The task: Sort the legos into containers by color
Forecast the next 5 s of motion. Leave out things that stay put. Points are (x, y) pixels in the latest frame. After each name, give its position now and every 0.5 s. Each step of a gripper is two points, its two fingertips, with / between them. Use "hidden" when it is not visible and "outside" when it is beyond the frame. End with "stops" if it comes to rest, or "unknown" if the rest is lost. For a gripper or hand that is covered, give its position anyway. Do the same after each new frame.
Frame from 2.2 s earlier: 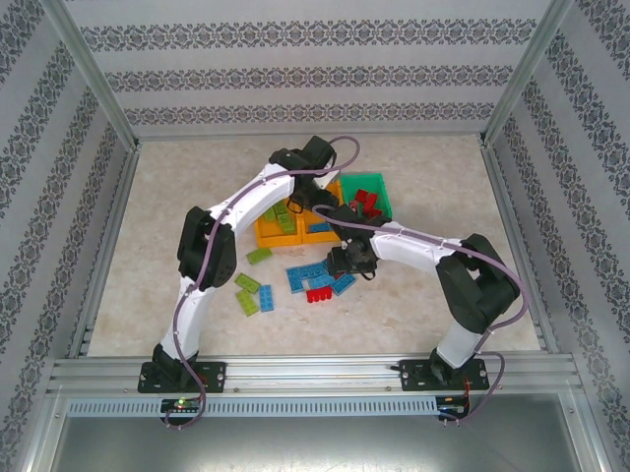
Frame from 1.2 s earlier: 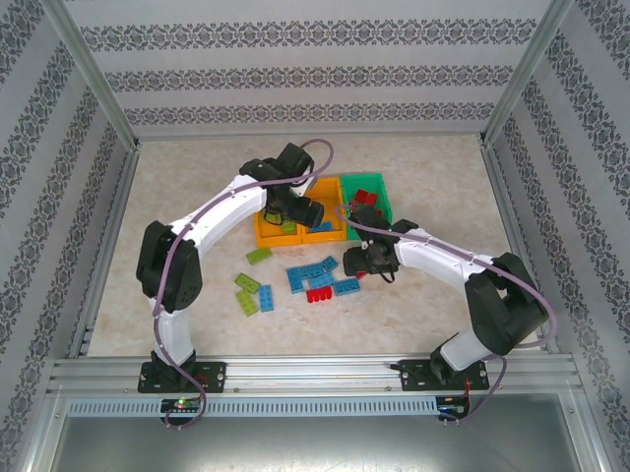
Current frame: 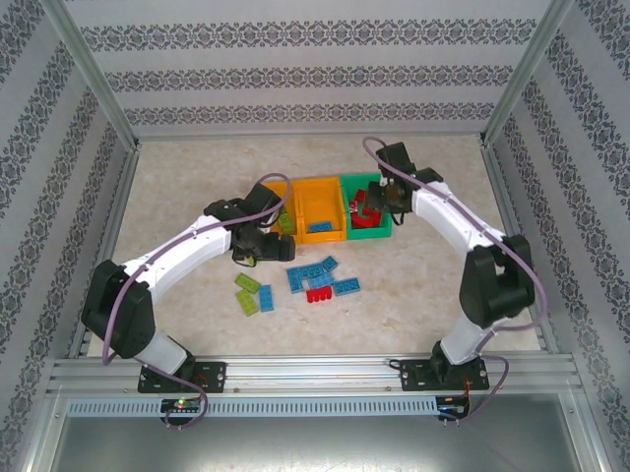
blue lego brick: (266, 298) (266, 298) (267, 297) (271, 297) (279, 294) (288, 271) (313, 209) (321, 202) (320, 212) (321, 212) (327, 210)
robot's left gripper: (255, 255)/(287, 255) (259, 289)/(290, 285) (257, 297)/(285, 293) (263, 294)/(285, 292) (276, 289)/(286, 289) (280, 271)/(291, 271) (308, 200)/(318, 199) (313, 194)/(328, 192) (275, 201)/(310, 205) (238, 237)/(270, 250) (249, 247)/(273, 266)
robot's right gripper: (372, 203)/(382, 204) (365, 202)/(381, 204) (364, 195)/(385, 198) (380, 185)/(402, 191) (392, 187)/(415, 194) (396, 197)/(419, 204) (384, 227)/(406, 233) (352, 269)/(373, 268) (350, 254)/(372, 254) (331, 207)/(349, 208) (350, 206)/(368, 208)

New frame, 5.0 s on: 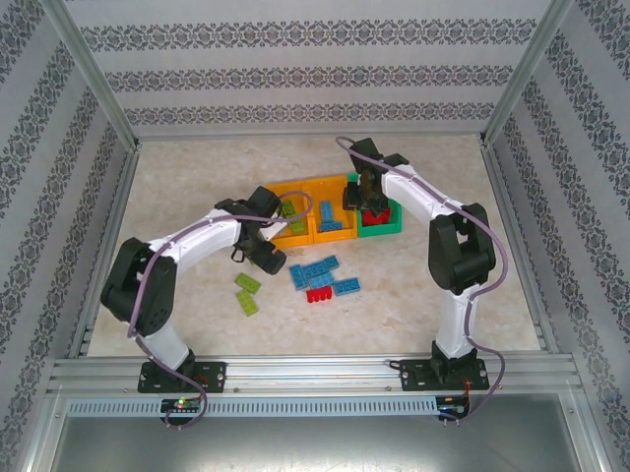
lime green lego brick: hidden (259, 256) (258, 256) hidden hidden hidden hidden (278, 208) stops
robot's left gripper: (248, 246)/(273, 265) (250, 248)/(271, 266) (254, 247)/(270, 259) (253, 254)/(265, 263) (248, 257)/(257, 262) (245, 235)/(255, 239) (272, 198)/(284, 200) (273, 198)/(303, 199) (231, 242)/(265, 237) (231, 300)/(262, 282) (239, 313)/(259, 301)
robot's right gripper: (351, 207)/(369, 208) (351, 208)/(364, 209) (350, 204)/(363, 206) (345, 197)/(358, 200) (346, 196)/(359, 199) (348, 195)/(360, 198) (342, 195)/(364, 201) (345, 222)/(370, 224) (352, 277)/(371, 277) (354, 280)/(375, 281) (363, 269)/(384, 271)

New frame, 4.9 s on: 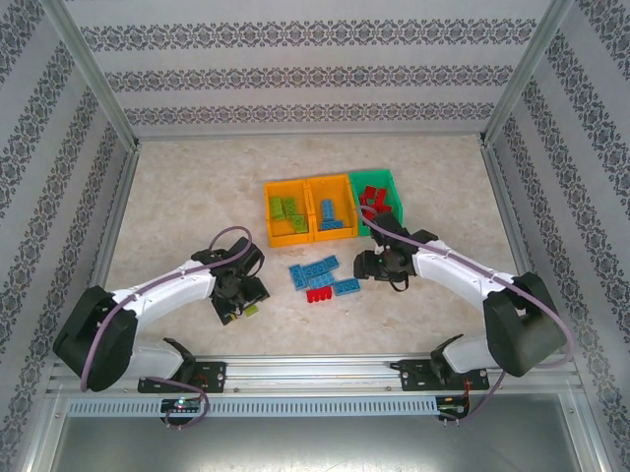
lime green lego brick: (247, 303) hidden hidden hidden hidden (287, 218) (282, 223) stops
blue lego brick: (345, 286) (345, 286) (345, 286) (350, 285) (357, 284) (364, 283) (364, 283) (365, 283) (368, 283) hidden hidden
robot's left gripper: (236, 316)/(261, 301) (243, 309)/(253, 303) (248, 288)/(258, 284) (272, 231)/(283, 228) (287, 200)/(298, 198) (278, 206)/(300, 205) (265, 203)/(299, 201) (256, 206)/(290, 206) (244, 210)/(279, 210) (231, 232)/(267, 229) (230, 269)/(265, 267)
robot's right gripper: (361, 272)/(381, 274) (361, 277)/(381, 278) (355, 280)/(372, 281) (369, 279)/(383, 281) (380, 272)/(400, 277) (358, 277)/(389, 287) (350, 276)/(382, 285) (354, 280)/(383, 286) (360, 281)/(382, 286) (339, 226)/(360, 232) (332, 197)/(352, 205)

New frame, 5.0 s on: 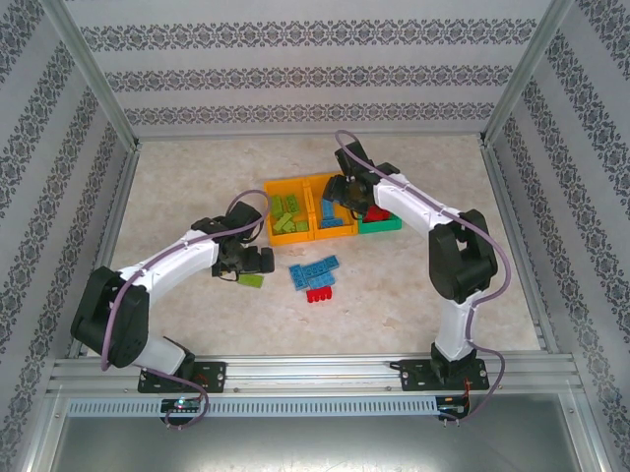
lime green lego brick: (250, 280) (250, 280) (250, 279) (250, 273) hidden hidden (292, 212) (292, 212) (294, 212) hidden hidden
red lego brick: (319, 294) (319, 294) (319, 294) (319, 294) (319, 294) (319, 295) (319, 295) (320, 280) (358, 229) (377, 206) (376, 208)
robot's left gripper: (230, 269)/(265, 267) (232, 273)/(266, 277) (239, 277)/(264, 282) (241, 257)/(262, 261) (274, 195)/(294, 198) (276, 201)/(296, 202) (271, 203)/(297, 205) (267, 197)/(295, 198) (256, 207)/(286, 208) (263, 248)/(297, 249) (273, 265)/(302, 266)
robot's right gripper: (332, 196)/(352, 205) (328, 196)/(351, 206) (339, 196)/(363, 208) (356, 216)/(382, 227) (336, 257)/(362, 259) (310, 287)/(339, 283) (305, 294)/(331, 290) (310, 294)/(332, 290) (355, 224)/(375, 231) (375, 183)/(392, 193) (371, 183)/(393, 197)

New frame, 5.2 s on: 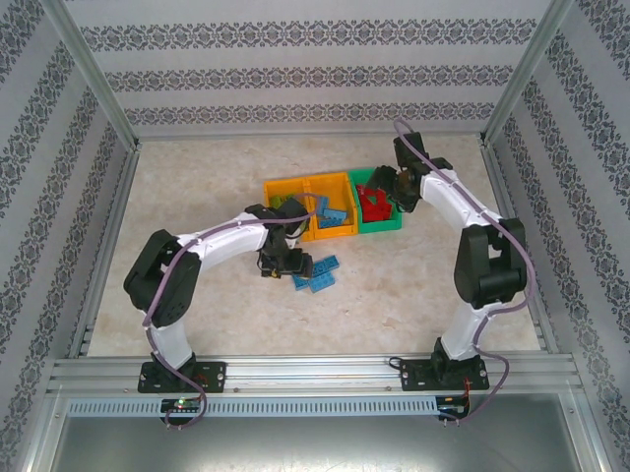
blue lego brick: (298, 277) (298, 277) (277, 280) (274, 280) (272, 277) (292, 244) (324, 200) (326, 195) stops
robot's left gripper: (281, 277)/(304, 277) (283, 282)/(299, 283) (259, 284)/(277, 285) (259, 277)/(283, 276) (268, 282)/(278, 282) (297, 205)/(307, 205) (318, 193)/(333, 193) (299, 196)/(331, 195) (272, 204)/(304, 200) (263, 214)/(296, 210) (257, 240)/(291, 237)
robot's right gripper: (375, 187)/(398, 202) (379, 193)/(404, 208) (383, 201)/(408, 215) (383, 204)/(409, 219) (387, 205)/(414, 220) (363, 240)/(392, 246) (320, 280)/(353, 273) (306, 284)/(337, 274) (313, 285)/(332, 278) (328, 238)/(348, 236) (326, 194)/(345, 198)

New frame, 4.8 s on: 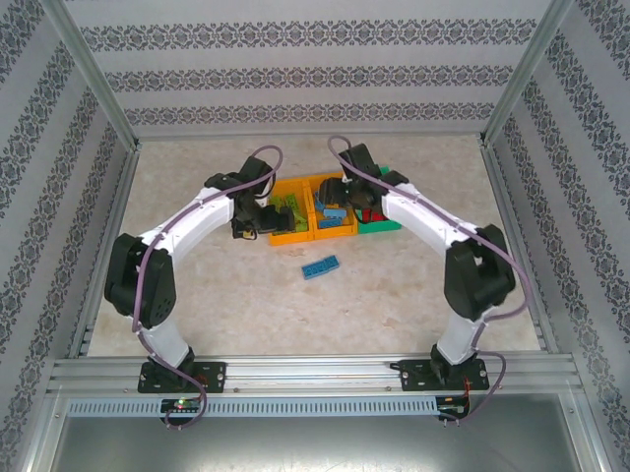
blue lego brick: (315, 269) (315, 269) (315, 269) (314, 269) (313, 268) (312, 267) (312, 267) (311, 265) (321, 241) (332, 214) (335, 206)
robot's left gripper: (254, 233)/(287, 229) (276, 253)/(310, 254) (294, 272)/(327, 274) (289, 275)/(321, 278) (285, 269)/(315, 274) (292, 256)/(316, 269) (302, 257)/(319, 271) (308, 260)/(314, 264) (327, 193)/(334, 196) (326, 199)/(340, 201) (306, 192)/(338, 191)
robot's right gripper: (326, 195)/(346, 198) (321, 195)/(347, 201) (331, 190)/(361, 199) (359, 201)/(389, 212) (361, 210)/(391, 221) (365, 212)/(395, 222) (372, 216)/(403, 227) (374, 230)/(406, 239) (344, 265)/(375, 261) (323, 267)/(350, 259) (324, 268)/(338, 263)

